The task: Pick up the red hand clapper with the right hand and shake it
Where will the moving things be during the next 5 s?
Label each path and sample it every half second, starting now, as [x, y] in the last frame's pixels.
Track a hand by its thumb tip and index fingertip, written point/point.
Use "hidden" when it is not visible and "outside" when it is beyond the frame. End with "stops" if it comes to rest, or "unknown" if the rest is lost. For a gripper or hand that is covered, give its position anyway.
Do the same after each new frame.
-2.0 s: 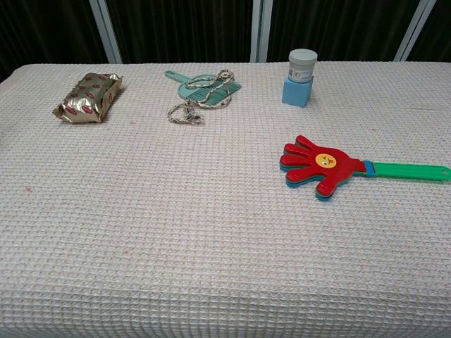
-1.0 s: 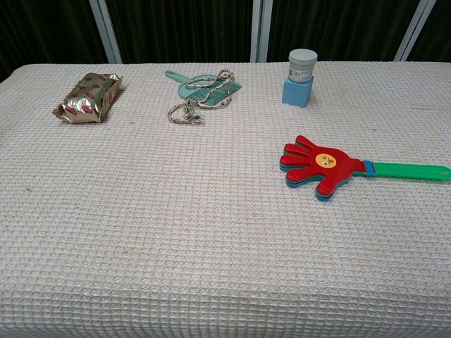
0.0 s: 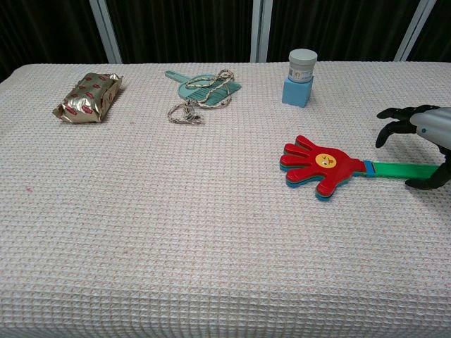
red hand clapper with green handle: [347, 167] [347, 167] [347, 167] [347, 168] [345, 168] [346, 166] [344, 154] [339, 135] [342, 102] [362, 36] hidden
right robot hand: [407, 182]/[378, 146] [395, 181]/[373, 156] [392, 178]/[374, 161] [395, 177]/[380, 162] [393, 177]/[378, 163] [389, 159]/[376, 147] [388, 144]/[376, 132] [386, 133]/[376, 120] [390, 111]/[381, 96] [411, 64]/[400, 47] outside

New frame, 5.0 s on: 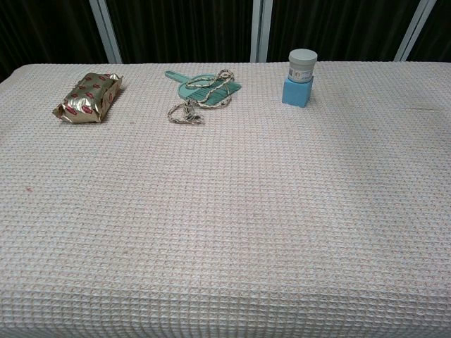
red hand clapper with green handle: hidden [351, 17] [333, 88] hidden [375, 23] [339, 90] hidden [369, 11] [342, 125] [353, 128] [354, 147]
right robot hand: outside [412, 50]/[398, 32] [392, 92]/[377, 77] [424, 17]/[413, 31] [422, 46]/[406, 36] [411, 70]/[396, 62] [445, 7]/[428, 18] [419, 54]/[407, 37] [400, 118]/[385, 105] [415, 126]/[397, 106] [425, 146]/[398, 109]

